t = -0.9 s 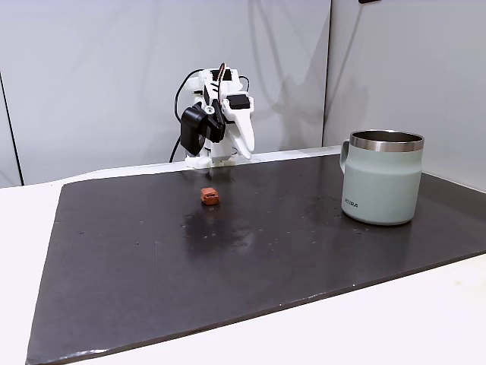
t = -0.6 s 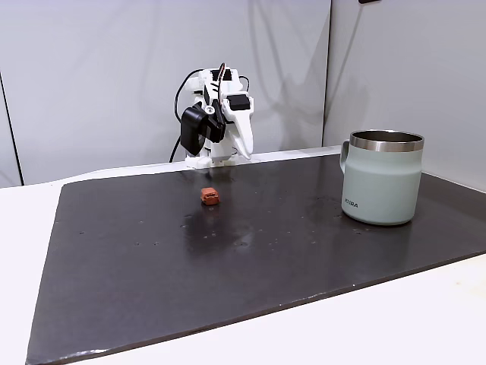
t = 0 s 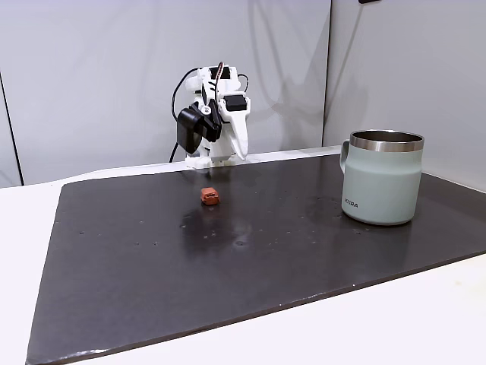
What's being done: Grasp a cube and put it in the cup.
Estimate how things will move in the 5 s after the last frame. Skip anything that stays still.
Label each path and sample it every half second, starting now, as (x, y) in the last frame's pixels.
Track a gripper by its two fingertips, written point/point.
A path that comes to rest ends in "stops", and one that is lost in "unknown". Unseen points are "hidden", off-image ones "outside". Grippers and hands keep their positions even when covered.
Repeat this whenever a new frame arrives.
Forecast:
gripper: (242, 160)/(242, 160) (241, 117)/(241, 117) (217, 109)/(217, 109) (213, 139)/(213, 139) (206, 146)/(206, 146) (202, 154)/(217, 159) (204, 161)/(218, 170) (200, 185)/(213, 198) (201, 200)/(214, 215) (204, 202)/(212, 212) (204, 200)/(208, 205)

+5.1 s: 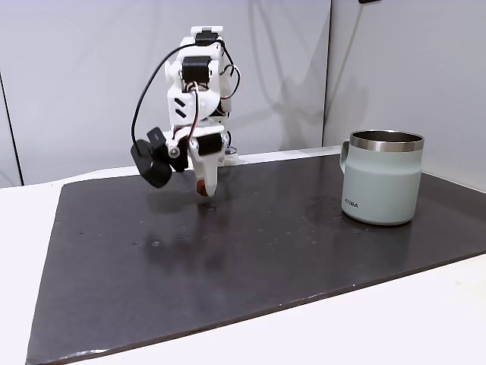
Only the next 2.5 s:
small red-orange cube: (205, 187) (219, 110) (229, 89) (292, 85) (354, 98) (372, 104)
gripper: (204, 195)/(207, 200) (217, 120)/(221, 120) (223, 95)/(228, 92) (289, 97)/(296, 92) (356, 111)/(366, 105) (373, 111)/(383, 104)

